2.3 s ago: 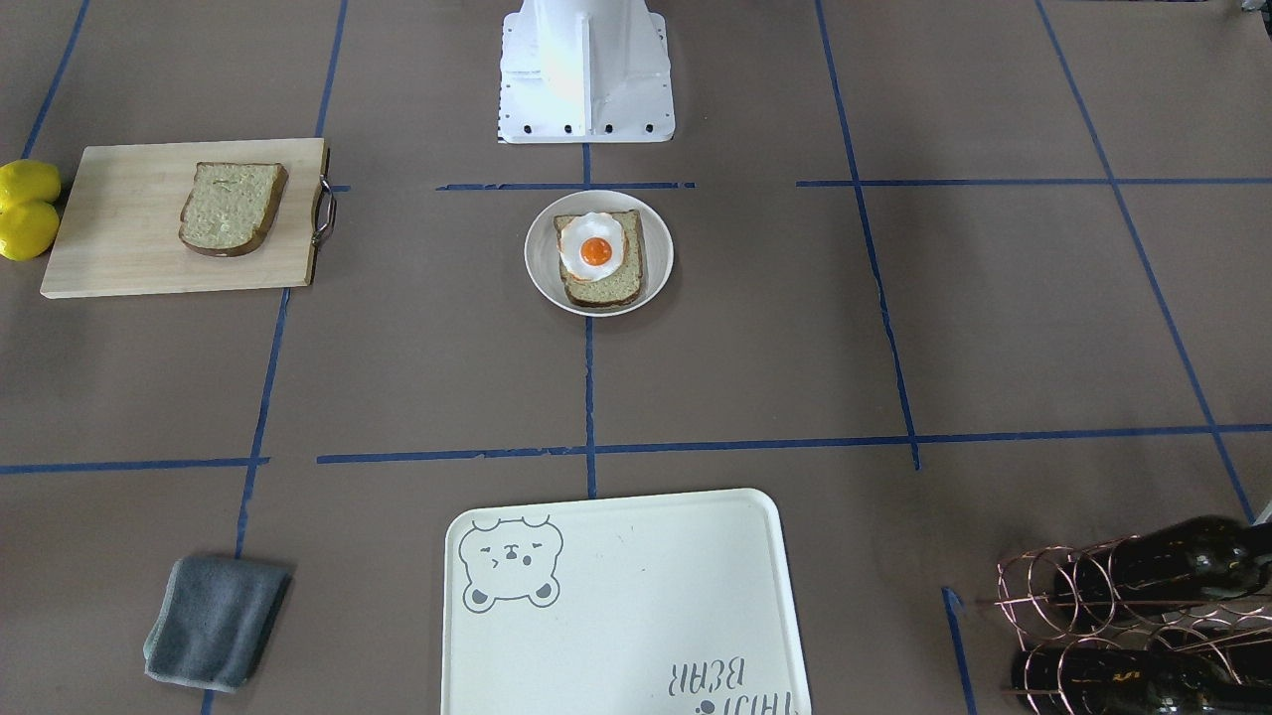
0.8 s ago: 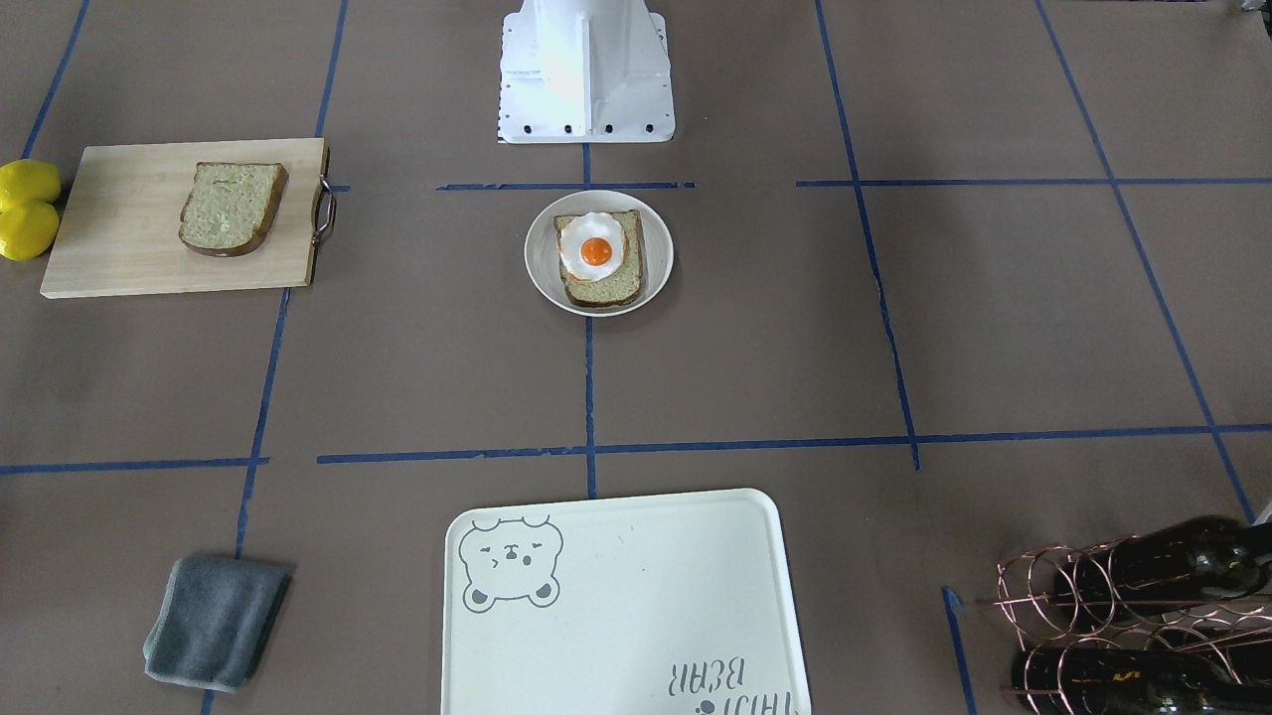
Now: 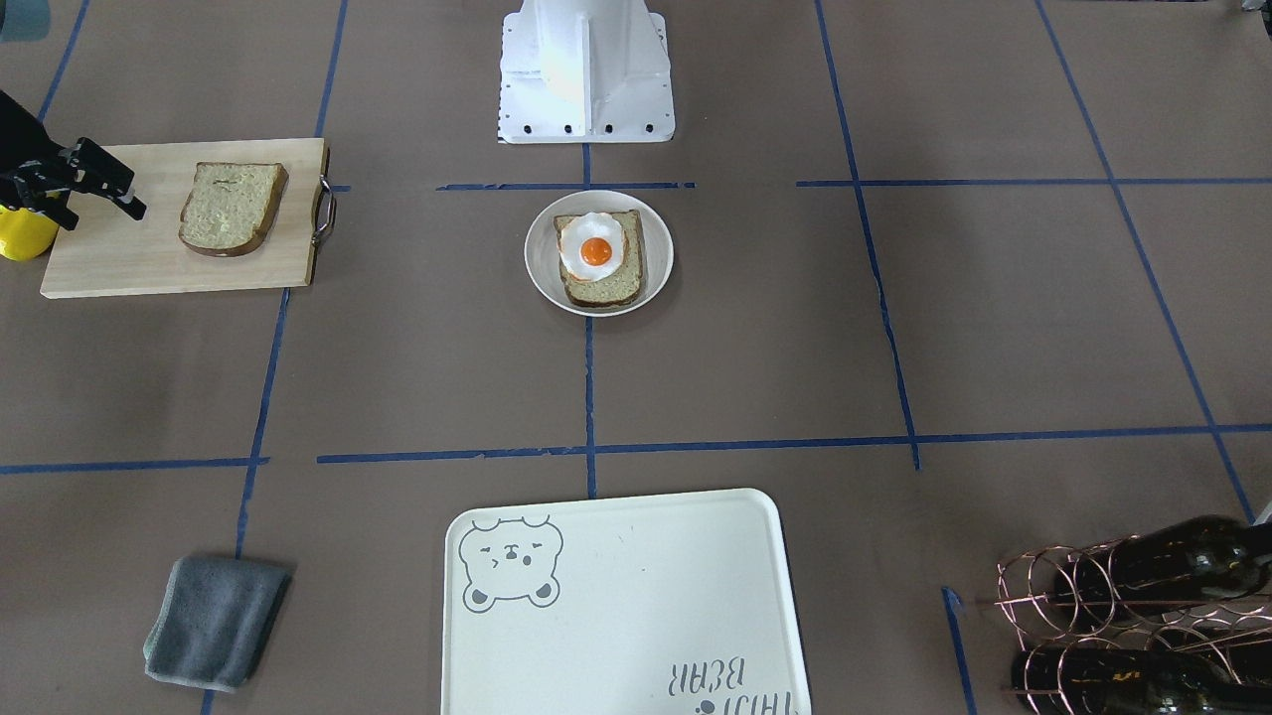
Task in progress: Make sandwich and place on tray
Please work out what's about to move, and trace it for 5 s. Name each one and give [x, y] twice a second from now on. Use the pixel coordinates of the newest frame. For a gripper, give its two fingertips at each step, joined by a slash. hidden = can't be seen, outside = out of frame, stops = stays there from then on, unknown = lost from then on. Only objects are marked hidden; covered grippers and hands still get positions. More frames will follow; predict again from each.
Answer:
plain bread slice: [233, 207] [233, 207] [233, 207] [232, 207] [231, 207] [230, 207] [228, 206] [227, 204] [231, 199] [262, 195] [388, 199]
robot's right gripper: [139, 215]/[76, 224] [209, 205]/[155, 211] [212, 195]/[164, 200] [209, 198]/[174, 201] [208, 199]/[181, 202] [197, 200]/[189, 201] [199, 197]/[191, 198] [194, 196]/[190, 197] [194, 188]/[190, 188] [211, 187]/[207, 188] [322, 198]/[319, 200]

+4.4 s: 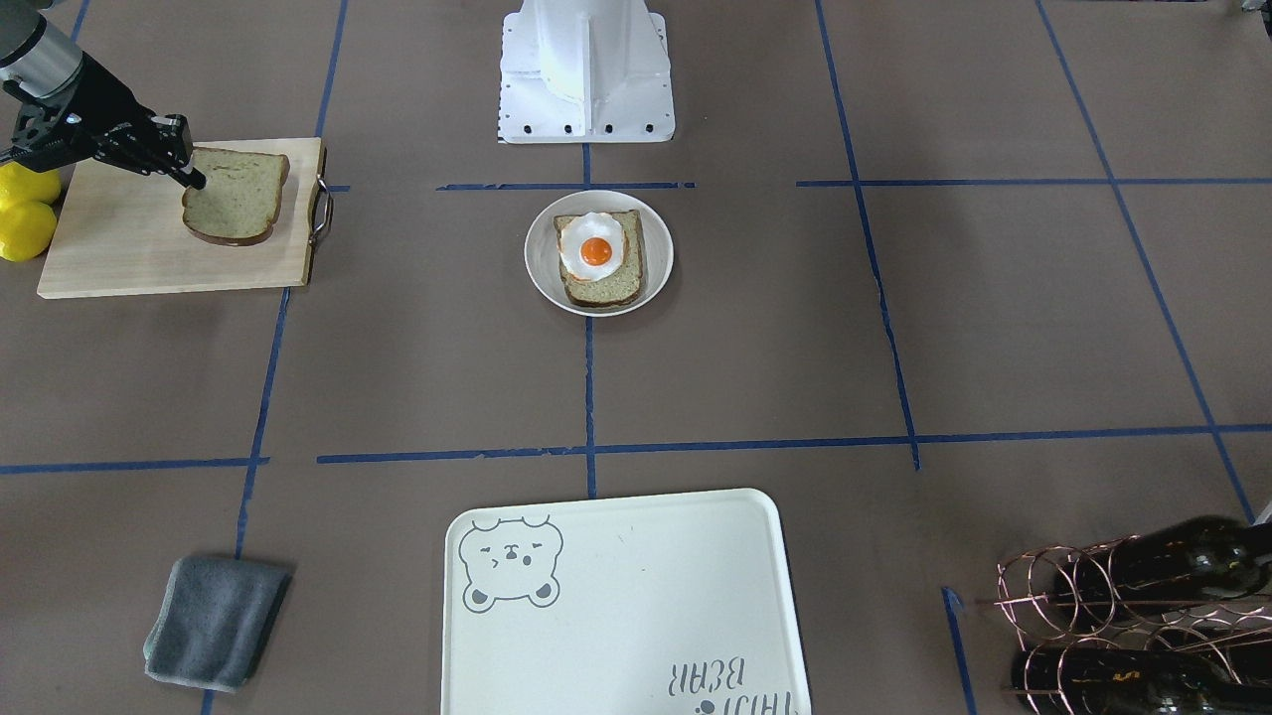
plain bread slice: [235, 195] [361, 198] [487, 201] [560, 212] [587, 229] [604, 240] stops
robot's left gripper: outside outside outside outside/[1249, 191] [1221, 241]/[1153, 201] [1081, 234]/[1022, 195] [963, 243]/[902, 216] [799, 250]/[738, 240] [724, 252]/[672, 248] [690, 238]/[657, 235] [674, 233]/[648, 230]
robot's right gripper: [203, 186]/[199, 187] [292, 196]/[289, 197] [446, 203]/[443, 205] [554, 201]/[550, 203] [573, 221]/[569, 222] [572, 235]/[568, 236] [577, 232]/[562, 236] [536, 223]/[479, 236] [420, 255]/[363, 259] [380, 266]/[323, 268] [365, 264]/[307, 267]

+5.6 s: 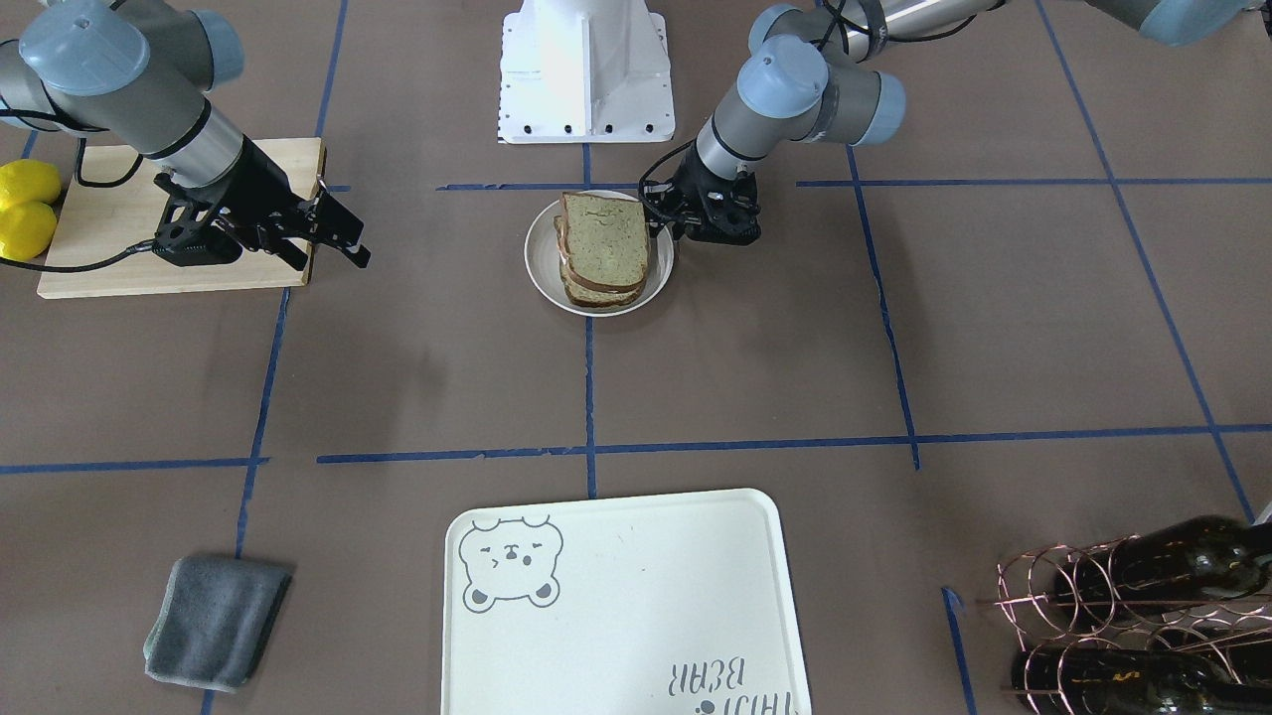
plain bread slice: [604, 240] [598, 234] [593, 230] [604, 254] [612, 330] [616, 474] [622, 557] [629, 581] [636, 606] stops
white round plate: [598, 252] [593, 247] [589, 244] [595, 268] [600, 344] [603, 486] [608, 568] [616, 592] [624, 616] stops
bread slice with fried egg: [598, 258] [592, 252] [587, 248] [594, 274] [600, 351] [603, 495] [608, 578] [615, 602] [622, 626] stops
robot's left gripper: [670, 237]/[648, 234] [668, 241]/[652, 239] [654, 238]/[651, 237] [648, 237]/[645, 236] [674, 307]/[671, 308] [674, 442]/[672, 443] [692, 539]/[689, 540] [707, 568]/[705, 570] [700, 573]/[697, 574] [699, 564]/[680, 574] [705, 555]/[687, 563]
robot's right gripper: [364, 263]/[307, 266] [366, 261]/[308, 264] [364, 258]/[307, 261] [355, 247]/[297, 251] [343, 235]/[285, 239] [344, 229]/[286, 234] [344, 227]/[287, 233] [345, 227]/[287, 233] [345, 228]/[287, 233] [344, 228]/[286, 233] [315, 233]/[259, 236]

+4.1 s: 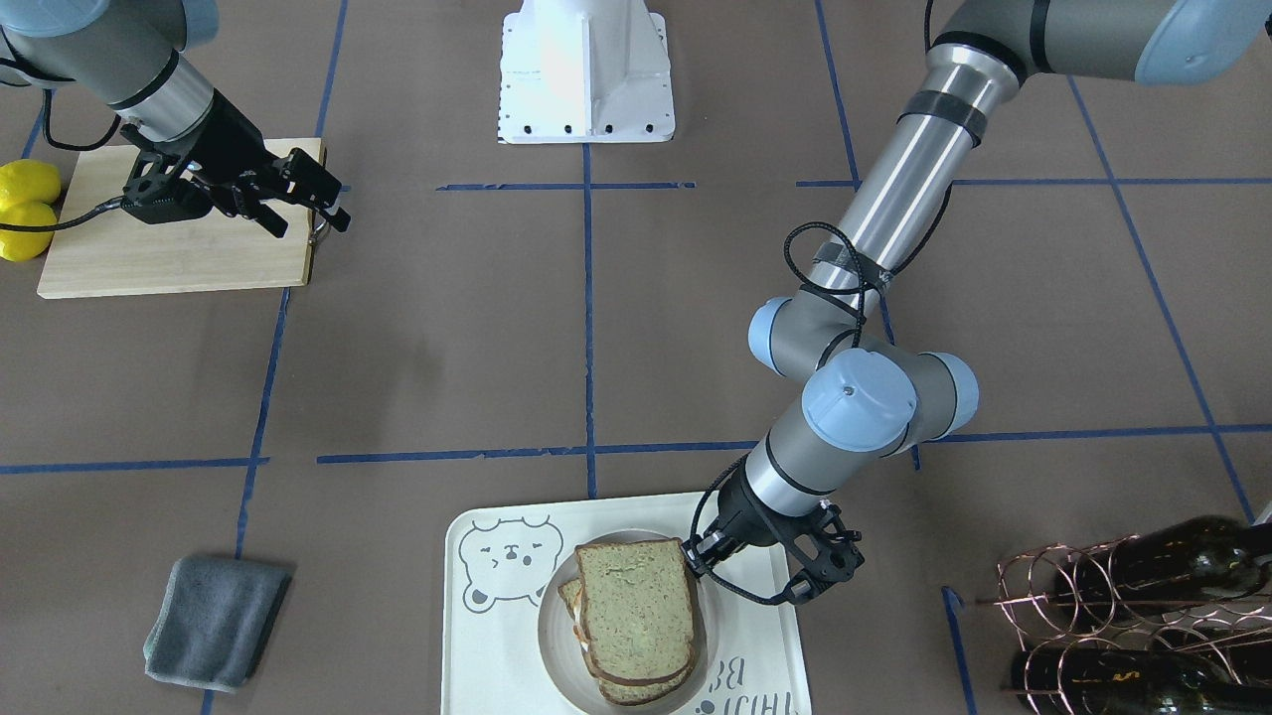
robot's left gripper: [697, 571]/[694, 573] [700, 564]/[679, 575] [721, 540]/[702, 547] [843, 439]/[817, 440] [1027, 367]/[968, 359] [1234, 308]/[1150, 288] outside/[1263, 218] outside outside outside outside
robot's right gripper: [345, 228]/[287, 233] [344, 228]/[286, 233] [287, 236]/[231, 239] [108, 260]/[46, 264] outside outside outside stops

